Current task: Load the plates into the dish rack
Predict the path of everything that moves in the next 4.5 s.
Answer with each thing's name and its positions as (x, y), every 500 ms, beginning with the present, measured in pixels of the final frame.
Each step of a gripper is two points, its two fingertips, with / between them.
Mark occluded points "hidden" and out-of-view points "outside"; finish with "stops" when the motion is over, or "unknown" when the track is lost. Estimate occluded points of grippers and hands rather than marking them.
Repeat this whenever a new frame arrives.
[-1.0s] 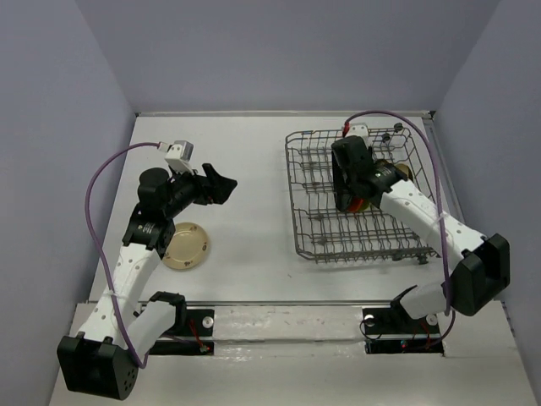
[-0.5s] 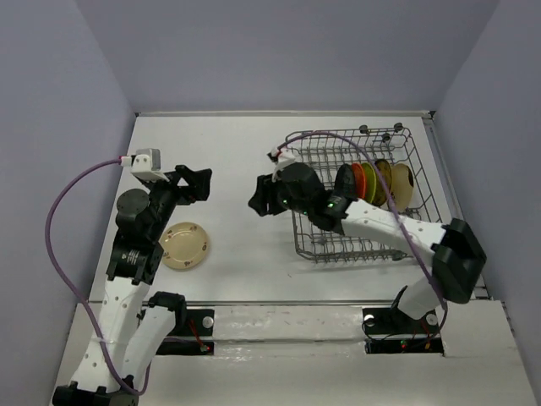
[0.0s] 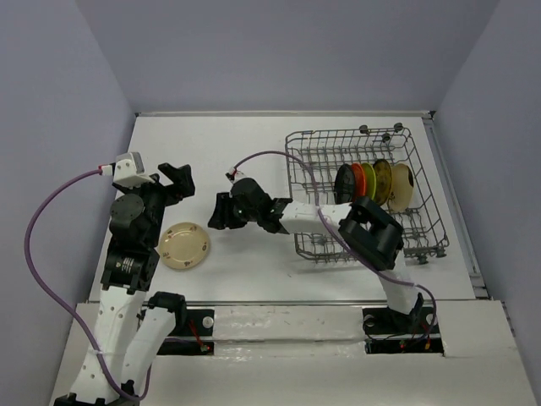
cream plate with small flower motifs: (184, 245) (187, 245) (220, 222) (321, 187) (340, 186) (337, 189) stops
robot's left gripper: (158, 173)/(188, 165) (161, 173)/(191, 166) (163, 172)/(193, 166) (168, 172)/(198, 168) (171, 172)/(201, 168) (175, 172)/(205, 170) (176, 172)/(206, 170) (177, 171)/(207, 170) (183, 171)/(212, 173) (176, 171)/(206, 177)
robot's right gripper: (208, 225)/(217, 224) (197, 244)/(197, 244) (238, 194)/(238, 194) (355, 163)/(355, 163) (355, 176)/(356, 176) (346, 177)/(346, 177) (338, 180)/(351, 174) (333, 165)/(362, 160) (400, 162)/(422, 162) (382, 167)/(413, 167)

